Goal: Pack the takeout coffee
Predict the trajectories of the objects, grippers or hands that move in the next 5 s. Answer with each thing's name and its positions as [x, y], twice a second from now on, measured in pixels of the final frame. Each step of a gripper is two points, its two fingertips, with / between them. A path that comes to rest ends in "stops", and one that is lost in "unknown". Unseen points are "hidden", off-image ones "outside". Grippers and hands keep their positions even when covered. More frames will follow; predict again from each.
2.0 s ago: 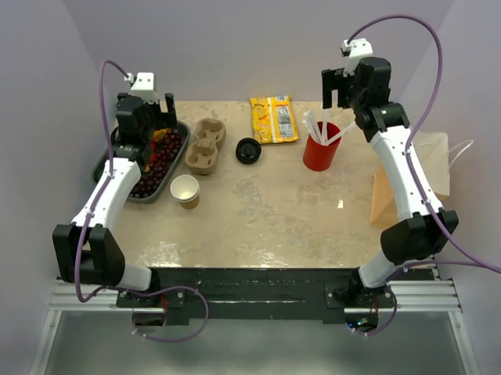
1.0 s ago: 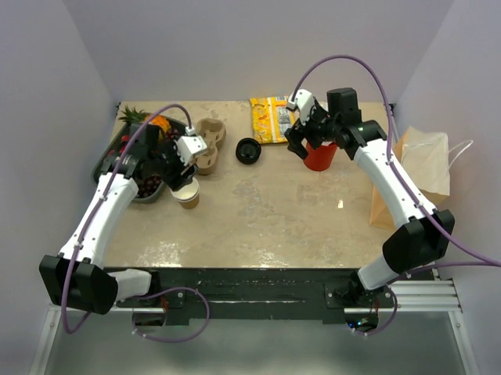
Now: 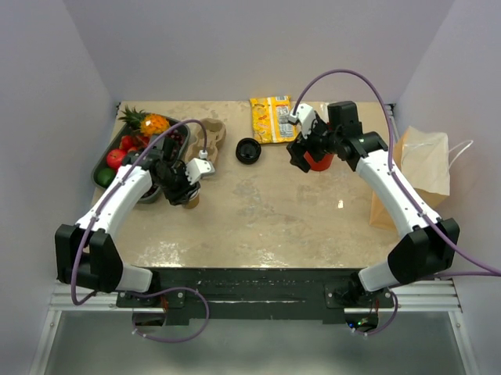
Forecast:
brown paper cup: [186, 191] [185, 189] [185, 183] [184, 180] [180, 179] [178, 167] [191, 154] [230, 175] [251, 189] stops
stack of paper cups: [186, 193] [185, 191] [185, 186] [184, 183] [181, 183] stops
robot's left gripper: [185, 195]/[188, 203] [188, 196]/[189, 199] [188, 194]/[188, 194] [187, 187]/[187, 187] [184, 185]/[184, 186] [182, 185]/[182, 186] [183, 150]/[183, 150] [230, 187]/[230, 187] [249, 198]/[249, 198] [252, 197]/[252, 200] [256, 159]/[259, 173]
robot's right gripper: [292, 162]/[306, 141] [293, 163]/[307, 142] [292, 164]/[307, 143] [289, 165]/[304, 145] [289, 162]/[303, 143] [259, 147]/[276, 140] [245, 143]/[262, 139] [294, 94]/[317, 90] [298, 100]/[321, 97] [298, 101]/[321, 98] [295, 105]/[318, 100]

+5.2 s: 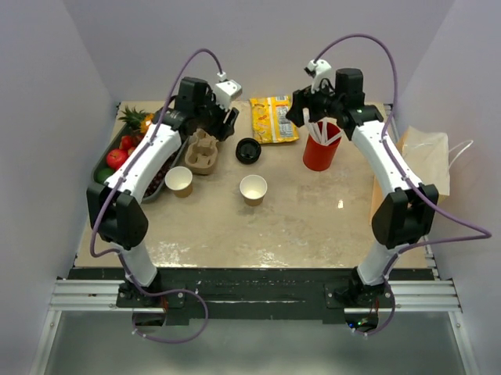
black cup lid: [248, 150] [248, 150] [248, 150] [248, 150] [248, 150] [248, 150] [248, 150] [248, 149] [246, 142] [244, 134] [245, 138]
robot's left gripper: [222, 122]/[235, 133] [201, 119]/[215, 123] [182, 119]/[197, 123] [182, 124]/[197, 128] [182, 124]/[197, 128] [182, 124]/[197, 129] [183, 126]/[197, 130] [183, 127]/[197, 132] [186, 138]/[198, 145] [209, 151]/[214, 171] [223, 136]/[224, 154]
robot's right gripper: [287, 116]/[306, 105] [257, 141]/[260, 130] [260, 159]/[257, 144] [256, 167]/[252, 156] [255, 166]/[251, 157] [254, 164]/[251, 157] [253, 162]/[252, 158] [253, 161]/[252, 160] [250, 152]/[249, 150] [245, 144]/[245, 142] [246, 153]/[246, 152]

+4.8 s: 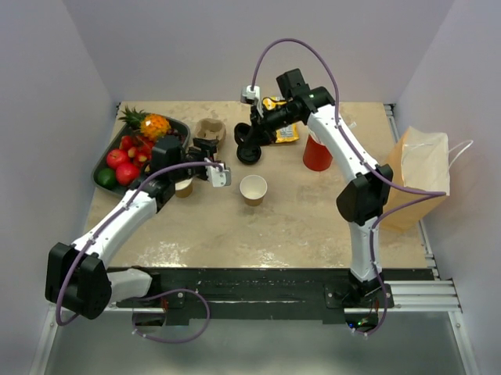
black cup lid: [245, 134] [246, 143] [245, 147] [246, 147] [246, 149] [252, 162] [254, 176] [253, 181] stops
robot's left gripper: [218, 142]/[221, 161] [232, 142]/[231, 159] [242, 148]/[240, 162] [244, 147]/[243, 155] [241, 146]/[240, 155] [241, 150]/[244, 157] [247, 177]/[249, 179] [245, 182]/[248, 183] stops
robot's right gripper: [245, 146]/[245, 145] [245, 154]/[245, 153] [244, 157]/[245, 156] [245, 157]/[245, 156] [265, 118]/[271, 107] [272, 131]/[281, 122] [267, 148]/[277, 142] [262, 161]/[274, 155] [259, 173]/[271, 167] stops

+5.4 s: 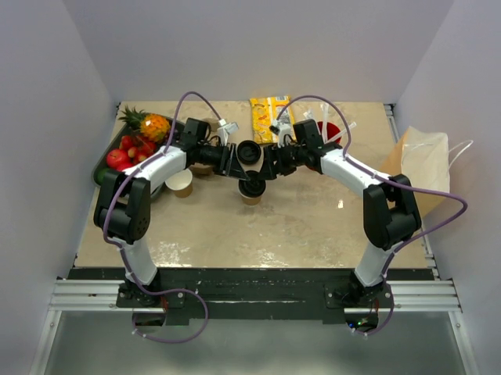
robot's left gripper: [244, 177]/[248, 178] [242, 175]/[248, 176] [236, 172]/[246, 173] [232, 177]/[241, 178] [228, 179]/[236, 179] [229, 182]/[237, 181] [229, 181]/[237, 181] [229, 182]/[237, 182] [231, 185]/[238, 184] stops

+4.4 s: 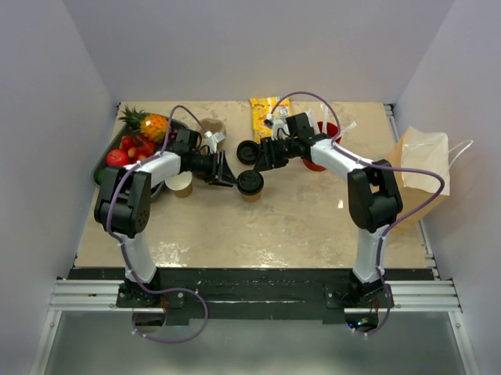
robot's left gripper: [232, 186]/[238, 184] [232, 185]/[239, 184] [231, 181]/[239, 181] [235, 166]/[242, 166] [239, 171]/[245, 171] [243, 176]/[247, 175] [243, 178]/[247, 176] [243, 177]/[247, 176] [243, 176]/[248, 176] [235, 176]/[240, 176] [232, 181]/[239, 180]
robot's right gripper: [254, 172]/[261, 170] [254, 171]/[261, 168] [255, 168]/[265, 163] [263, 175]/[273, 171] [258, 180]/[267, 176] [256, 179]/[261, 179] [256, 179]/[260, 180] [256, 178]/[261, 179] [254, 171]/[262, 169] [262, 174]/[271, 173] [265, 179]/[274, 177]

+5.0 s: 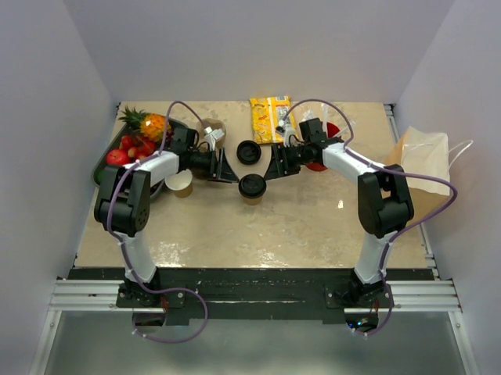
brown paper cup: [253, 189] [254, 190] [254, 190] [254, 190] [254, 190] [254, 193] [258, 197] [261, 199] [262, 197] [263, 194] [262, 193]
black cup lid: [252, 186] [254, 186] [254, 186] [254, 187] [254, 187] [254, 189] [258, 193] [261, 195] [262, 194] [263, 191] [262, 189]
robot's left gripper: [232, 181]/[239, 180] [236, 187]/[242, 186] [236, 187]/[242, 186] [237, 187]/[242, 186] [236, 189]/[242, 187] [236, 186]/[243, 185] [238, 180]/[245, 182] [234, 189]/[238, 193] [251, 215]/[251, 215] [251, 189]/[251, 189] [233, 185]/[238, 184]
robot's right gripper: [265, 179]/[274, 177] [265, 180]/[274, 178] [266, 182]/[274, 180] [265, 183]/[273, 179] [265, 183]/[273, 179] [263, 182]/[275, 176] [262, 179]/[274, 170] [275, 173]/[284, 168] [271, 181]/[280, 178] [274, 197]/[284, 194] [281, 190]/[292, 187]

